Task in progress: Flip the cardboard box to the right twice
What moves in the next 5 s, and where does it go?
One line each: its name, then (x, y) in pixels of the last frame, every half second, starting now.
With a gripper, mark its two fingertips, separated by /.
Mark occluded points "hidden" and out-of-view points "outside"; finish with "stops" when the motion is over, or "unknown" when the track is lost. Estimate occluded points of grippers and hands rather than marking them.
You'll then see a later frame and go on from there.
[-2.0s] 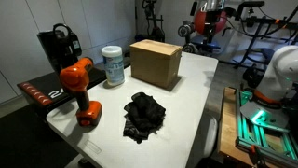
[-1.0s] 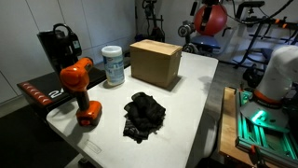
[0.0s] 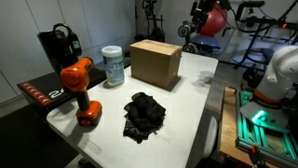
cardboard box: (156, 63) (156, 63) (156, 63) (156, 63) (157, 62) (159, 57) (163, 53) (166, 55) (168, 60) stops
gripper: (197, 33)/(192, 32) (195, 39)/(190, 38) (188, 40)/(185, 40) (180, 41)/(176, 40) (174, 45)/(169, 44) (179, 44)/(173, 45) (185, 45)/(178, 46) (189, 49)/(182, 50) (193, 49)/(186, 50) (201, 43)/(191, 44) (200, 42)/(190, 41)

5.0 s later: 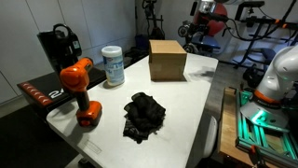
cardboard box: (167, 60) (167, 60) (167, 60) (167, 60) (167, 60) (169, 59) (172, 58) (174, 57) (174, 56) (173, 55) (172, 54)
gripper: (200, 42)/(190, 41) (185, 36)/(173, 34) (174, 36)/(162, 36) (165, 37)/(153, 38) (162, 42)/(150, 43) (163, 42)/(153, 45) (162, 41)/(157, 44) (166, 39)/(163, 40) (166, 35)/(165, 36) (167, 34)/(167, 35) (168, 32)/(167, 33)

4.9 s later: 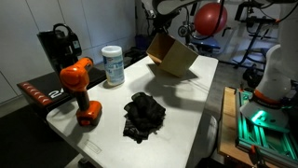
cardboard box: (172, 55) (172, 54) (163, 53) (166, 54) (169, 55) stops
gripper: (167, 33)/(166, 33) (169, 32)/(168, 33) (170, 24)/(169, 25) (175, 16)/(172, 19) (180, 12)/(170, 21) (179, 12)/(166, 22) (178, 15)/(165, 24) (173, 24)/(161, 32) (171, 34)/(163, 41) (174, 43)/(170, 50) (178, 49)/(176, 52)

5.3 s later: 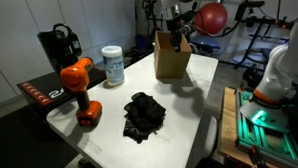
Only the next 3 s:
cardboard box: (172, 55) (179, 60) (179, 61) (176, 62) stops
gripper: (179, 51)/(178, 52) (177, 50)/(177, 51) (175, 51)/(175, 51) (173, 52)/(173, 53) (172, 47)/(169, 50) (171, 40)/(167, 44) (166, 37)/(161, 42)

